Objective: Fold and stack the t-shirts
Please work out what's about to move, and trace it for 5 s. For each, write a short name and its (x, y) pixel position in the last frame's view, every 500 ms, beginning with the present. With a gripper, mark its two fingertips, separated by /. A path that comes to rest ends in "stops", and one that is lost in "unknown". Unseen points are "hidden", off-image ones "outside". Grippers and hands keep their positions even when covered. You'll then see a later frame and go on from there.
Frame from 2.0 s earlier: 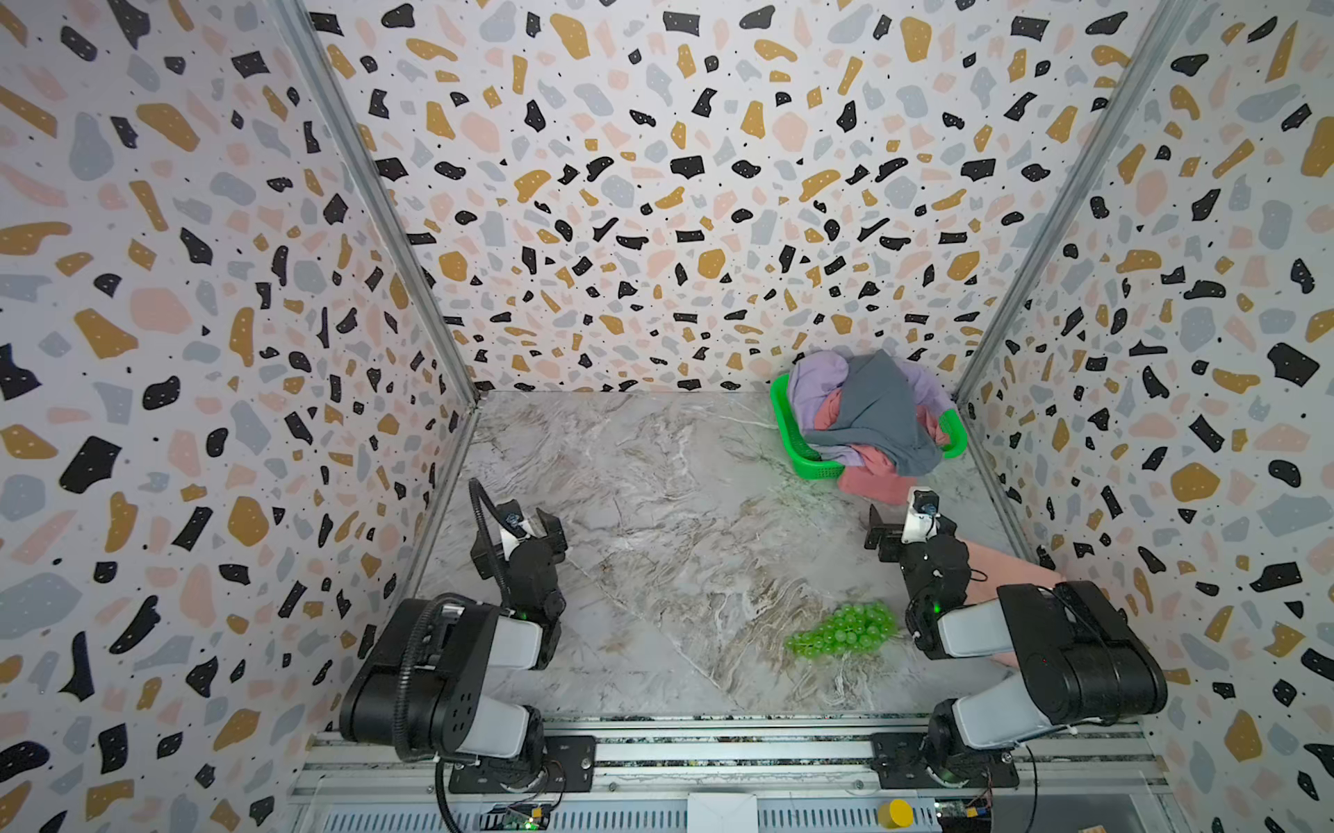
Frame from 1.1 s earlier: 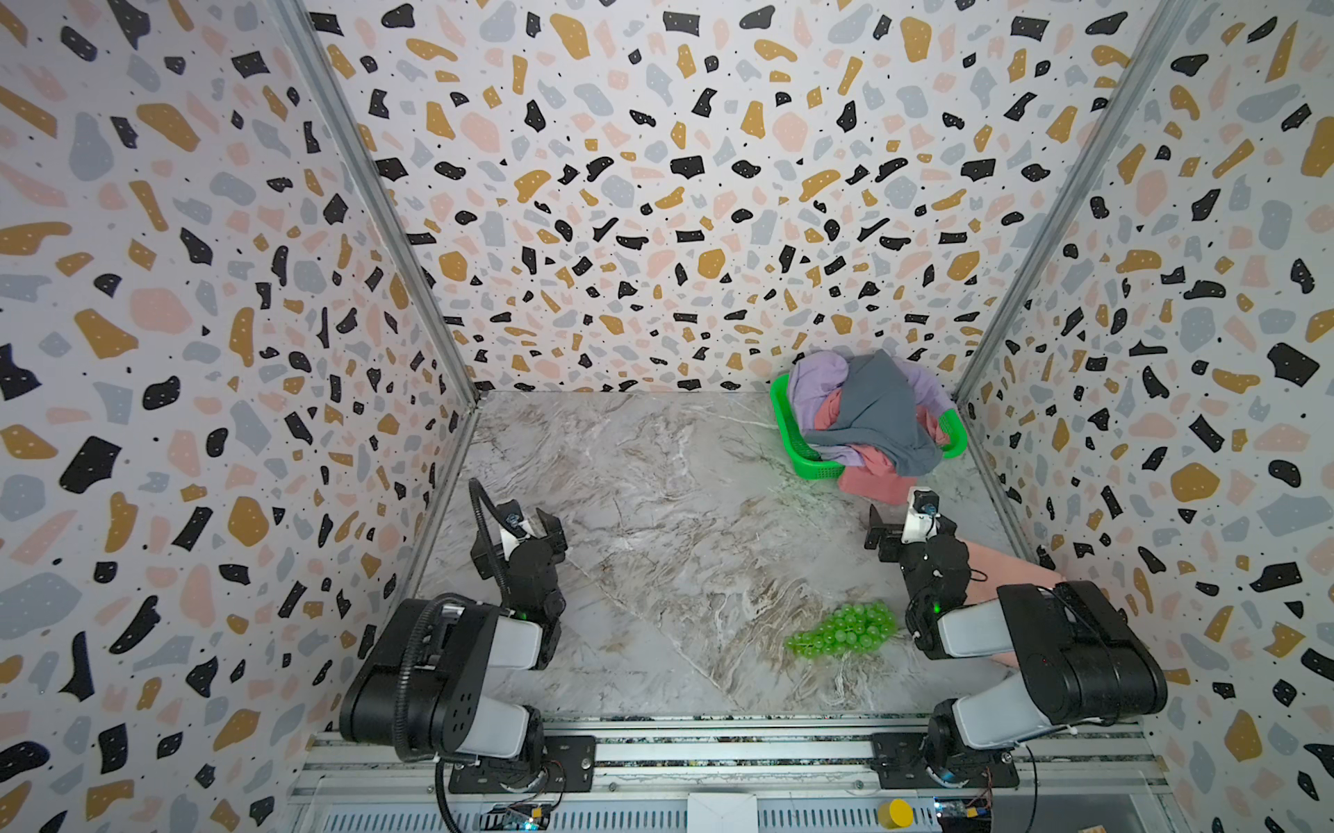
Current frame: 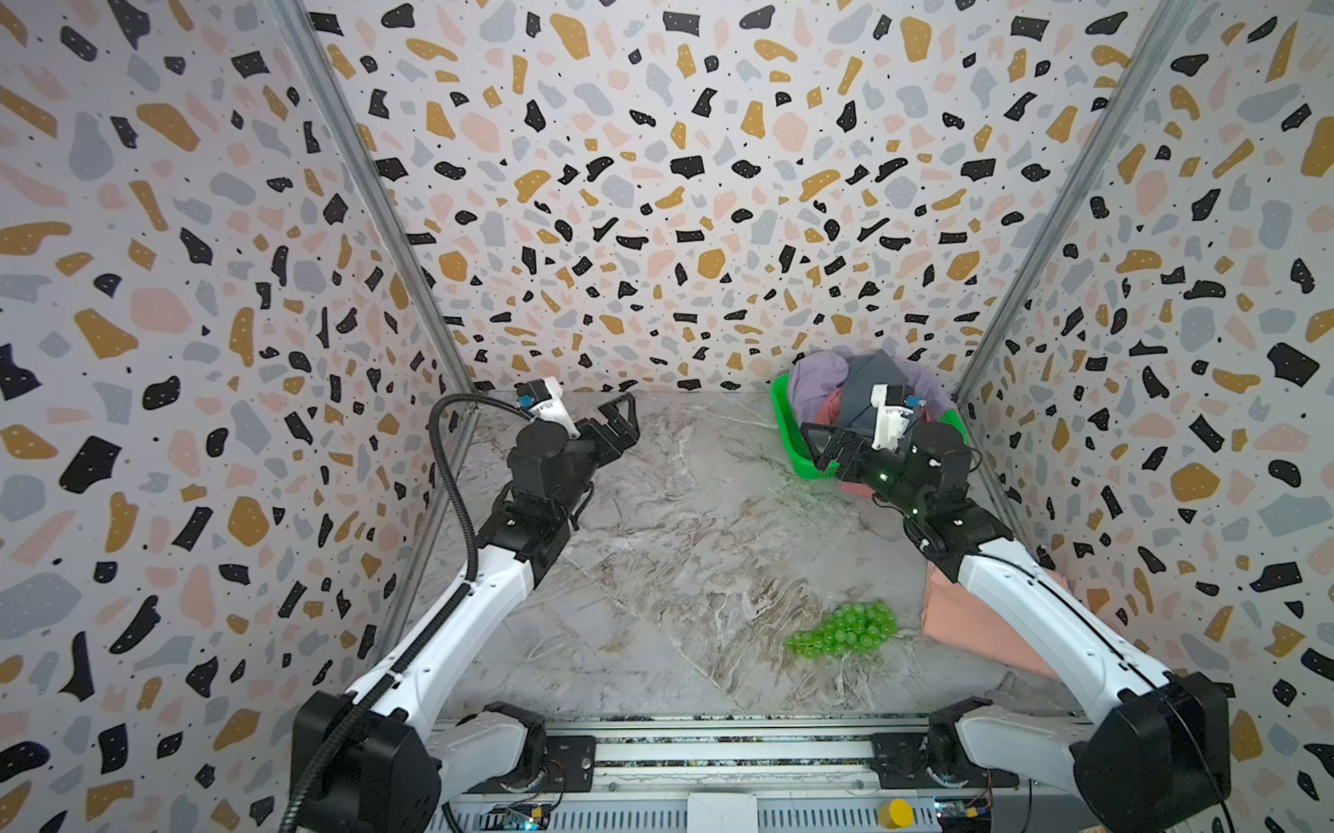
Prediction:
grey t-shirt: (878, 412) (878, 412) (878, 414) (878, 416) (873, 419) (886, 404) (807, 323) (696, 521) (707, 537) stops
left gripper: (602, 408)/(630, 396) (615, 403)/(633, 397) (610, 402)/(624, 396) (612, 402)/(626, 397) (613, 402)/(625, 398) (613, 402)/(625, 398) (613, 387)/(632, 383) (550, 392)/(573, 379) (675, 516)/(675, 494) (738, 558)/(748, 533) (723, 531)/(735, 508)
right gripper: (803, 427)/(821, 431) (863, 420)/(877, 409) (872, 410)/(886, 396) (865, 397)/(877, 382) (873, 398)/(882, 385) (898, 371)/(905, 360) (792, 269)/(800, 264) (736, 371)/(755, 362) (759, 496)/(769, 477) (775, 552)/(784, 533) (786, 551)/(793, 535)

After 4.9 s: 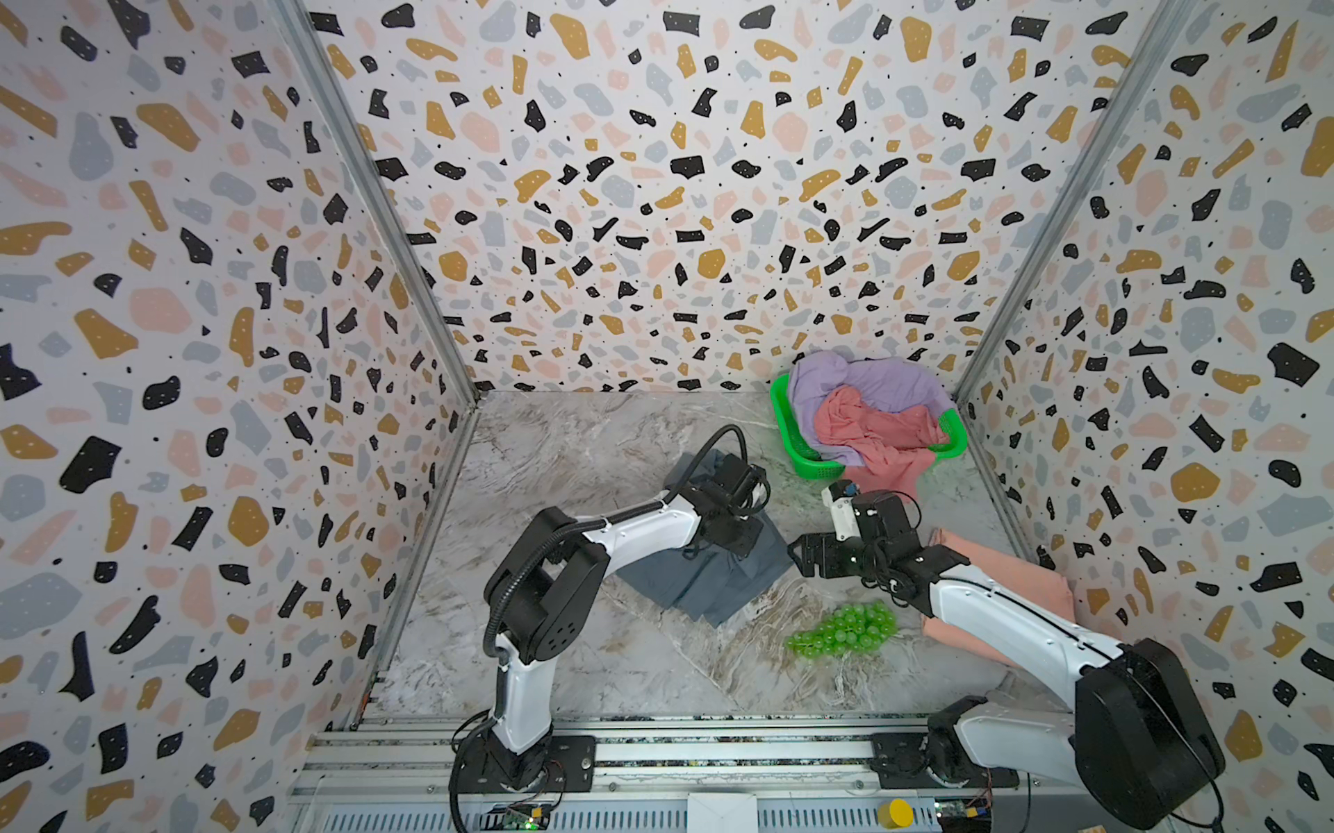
grey t-shirt: (707, 537) (700, 521) (700, 535) (699, 534) (692, 469) (641, 430) (644, 341) (665, 429) (691, 469) (705, 476) (701, 478)
left gripper: (746, 556)/(761, 531) (632, 429)/(632, 414) (632, 469)/(632, 456) (624, 449)/(624, 437) (546, 393)/(546, 382) (488, 334)/(488, 323) (472, 225)/(471, 214) (476, 378)/(470, 359) (575, 455)/(570, 431) (629, 493)/(638, 473) (621, 493)/(637, 476)
right gripper: (790, 554)/(796, 537) (769, 541)/(780, 525) (730, 546)/(736, 529) (743, 541)/(746, 529) (817, 442)/(822, 431) (830, 346)/(836, 335) (818, 265)/(824, 257) (769, 423)/(785, 418) (746, 472)/(763, 464) (745, 507)/(757, 494) (730, 538)/(739, 524)

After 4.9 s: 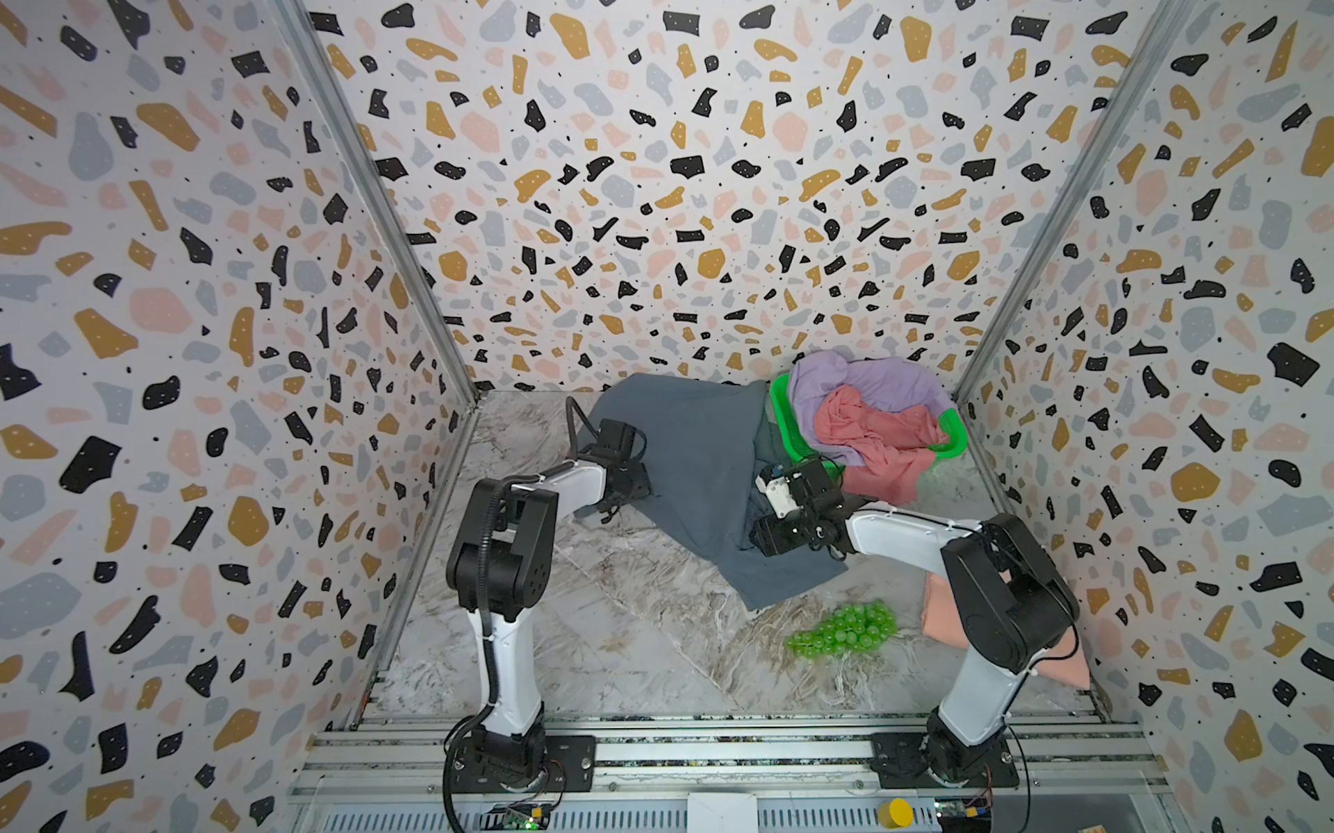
grey t-shirt: (707, 477) (679, 480) (673, 481) (673, 481) (645, 474) (615, 471) (606, 473) (604, 465) (613, 441) (654, 397) (649, 386)
left gripper: (632, 504)/(648, 487) (581, 447)/(594, 432) (659, 494)/(662, 471) (676, 519)/(686, 500) (618, 485)/(632, 471) (608, 474)/(612, 454) (617, 531)/(621, 509) (599, 544)/(606, 526) (564, 479)/(567, 466) (489, 309)/(487, 299) (529, 282)/(527, 271)
right gripper: (750, 539)/(759, 525) (648, 531)/(658, 520) (694, 454)/(706, 440) (715, 470)/(726, 455) (661, 550)/(671, 535) (671, 503)/(682, 488) (696, 467)/(707, 453) (701, 471)/(710, 458) (725, 422)/(732, 412) (769, 294)/(776, 286) (741, 297)/(748, 289)

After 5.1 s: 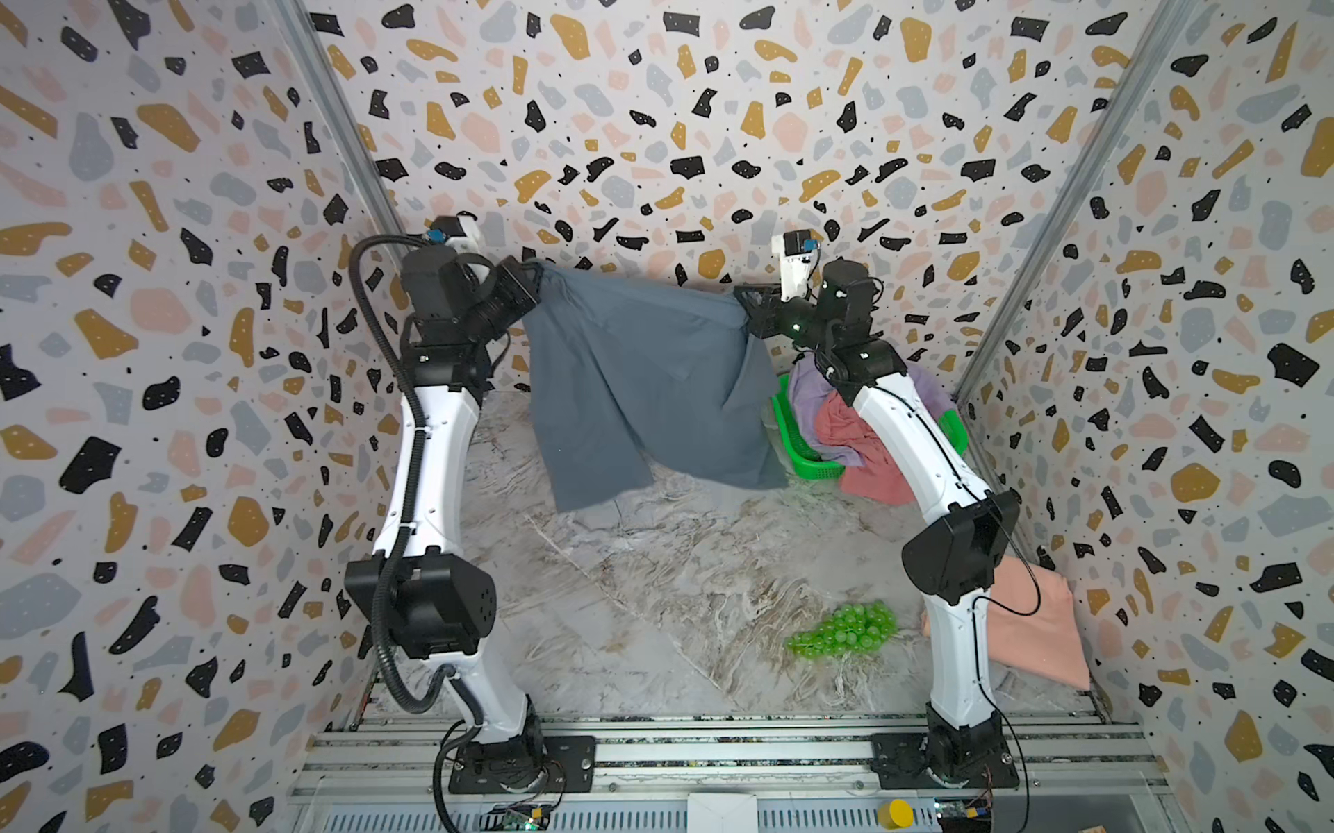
grey t-shirt: (648, 381) (634, 392) (649, 468) (652, 483) (652, 483) (652, 483) (651, 486) (645, 501) stops
green basket: (867, 423) (867, 423) (867, 423) (867, 423) (882, 419) (921, 414) stops
lilac t-shirt: (863, 398) (863, 398) (863, 398) (863, 398) (878, 394) (913, 389) stops
coral red t-shirt: (880, 441) (880, 441) (880, 441) (880, 441) (895, 435) (932, 429) stops
left gripper: (538, 277)/(536, 267) (523, 385)/(521, 375) (546, 465)/(540, 443) (610, 509)/(617, 489) (622, 521)/(634, 504) (620, 526)/(632, 509) (609, 546)/(620, 530) (581, 580)/(591, 564) (579, 632)/(596, 612) (571, 670)/(593, 648) (576, 668)/(595, 647)
right gripper: (736, 298)/(742, 289) (730, 377)/(736, 369) (730, 445)/(739, 429) (716, 475)/(727, 461) (741, 437)/(750, 423) (771, 428)/(779, 413) (731, 485)/(739, 471) (747, 506)/(755, 493) (802, 494)/(811, 474) (822, 499)/(832, 479) (813, 507)/(821, 487)

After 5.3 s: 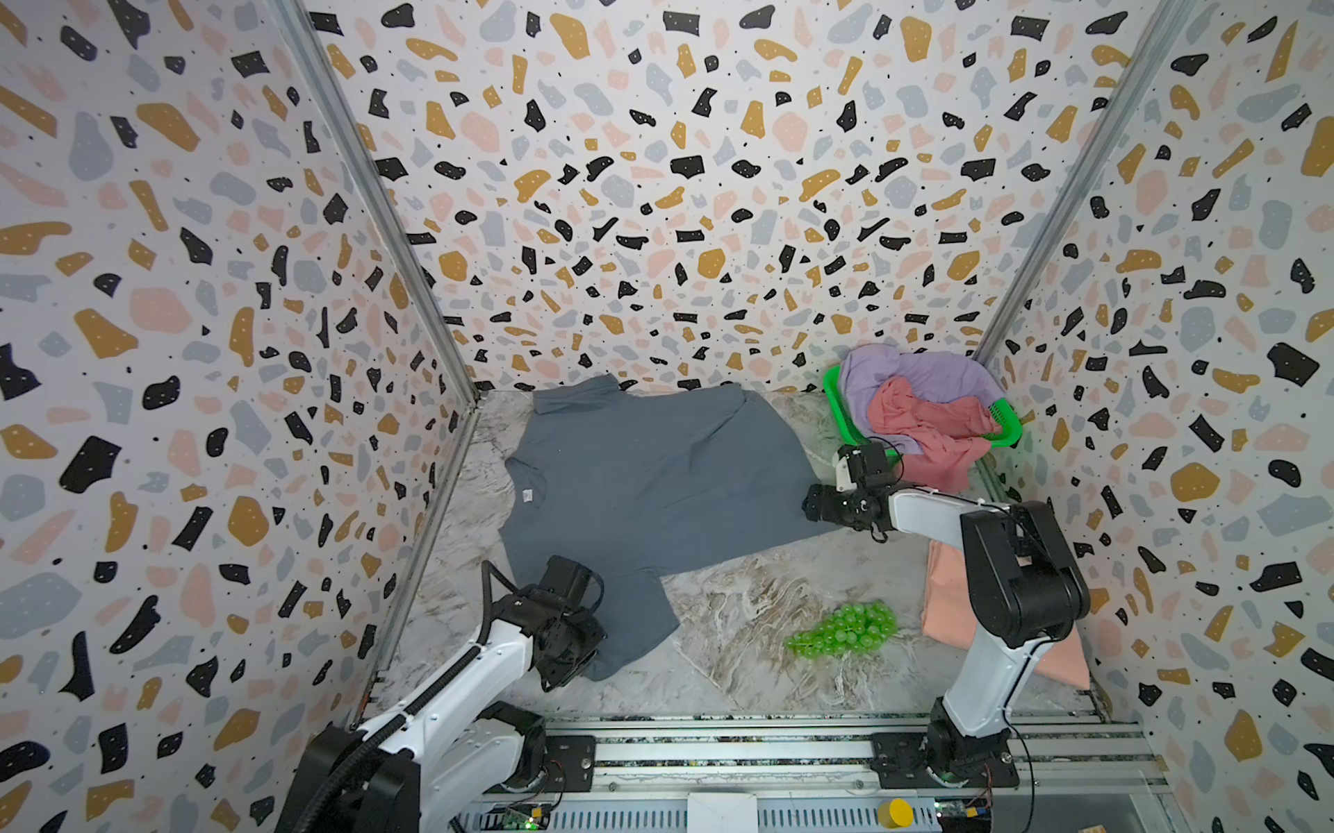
grey t-shirt: (648, 502) (640, 459) (614, 413) (629, 436) (626, 428) (590, 378) (638, 496) stops
left gripper: (581, 662)/(598, 641) (544, 531)/(547, 515) (378, 347)/(370, 332) (423, 288)/(416, 274) (484, 336)/(477, 322) (437, 409)/(428, 397) (513, 577)/(519, 566) (517, 594)/(525, 582) (531, 569)/(534, 547) (581, 564)/(579, 533) (616, 609)/(618, 580)
right gripper: (805, 510)/(811, 491) (819, 425)/(825, 413) (865, 299)/(871, 289) (840, 264)/(846, 254) (807, 299)/(813, 290) (807, 351)/(813, 342) (798, 533)/(803, 523) (804, 536)/(807, 523) (800, 504)/(805, 485) (766, 479)/(778, 458) (734, 497)/(745, 477)

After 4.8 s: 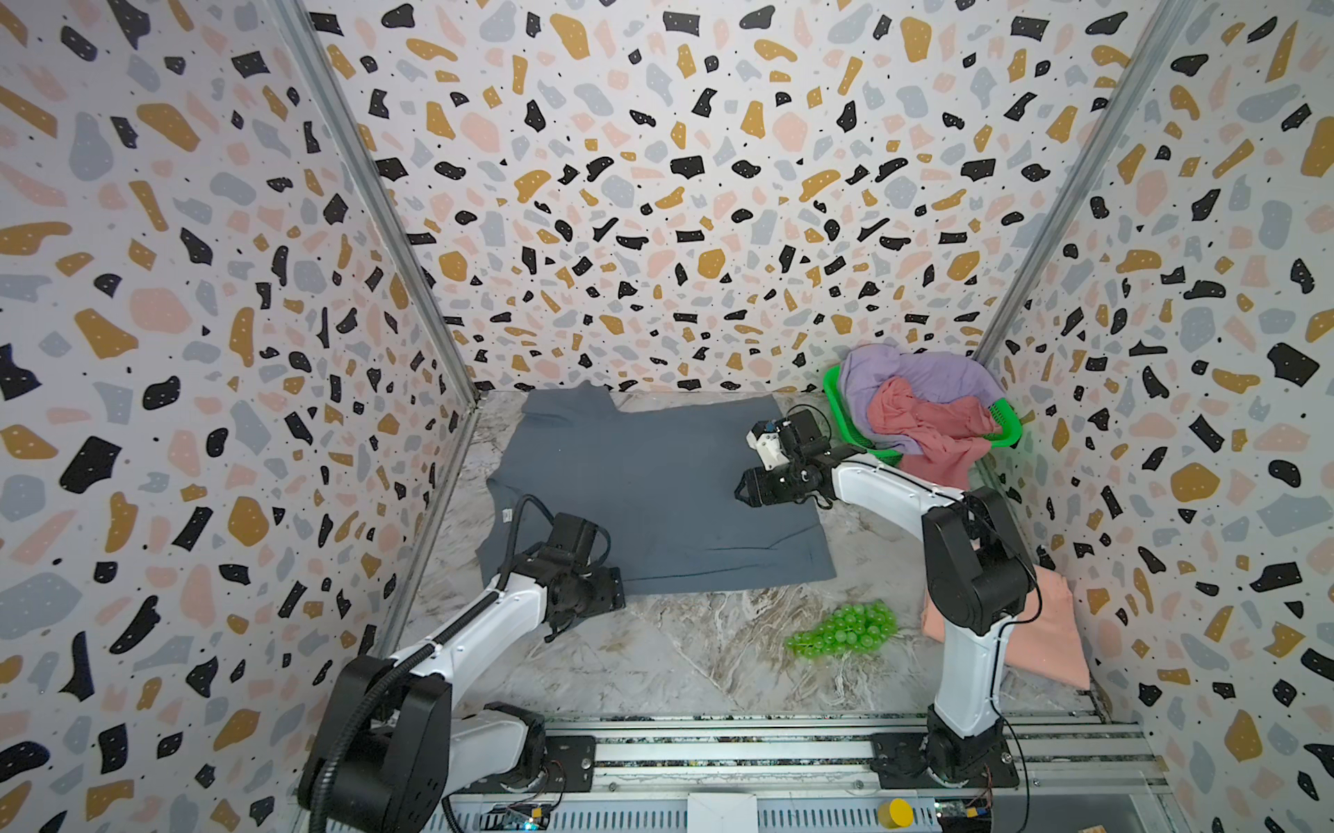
grey t-shirt: (646, 500) (645, 504) (642, 512) (640, 519) (640, 519) (640, 519) (640, 520) (640, 529) stops
left gripper: (617, 608)/(619, 579) (622, 619)/(629, 594) (638, 639)/(654, 623) (632, 523)/(630, 494) (592, 521)/(609, 498) (599, 445)/(609, 422) (595, 432)/(602, 414) (587, 446)/(594, 429) (574, 412)/(578, 390) (560, 420)/(567, 404) (565, 425)/(575, 410)
right gripper: (734, 496)/(746, 475) (738, 498)/(749, 479) (748, 500)/(759, 479) (757, 479)/(767, 458) (744, 487)/(755, 469) (735, 438)/(746, 422) (735, 434)/(745, 421) (751, 455)/(760, 443) (764, 427)/(772, 410) stops

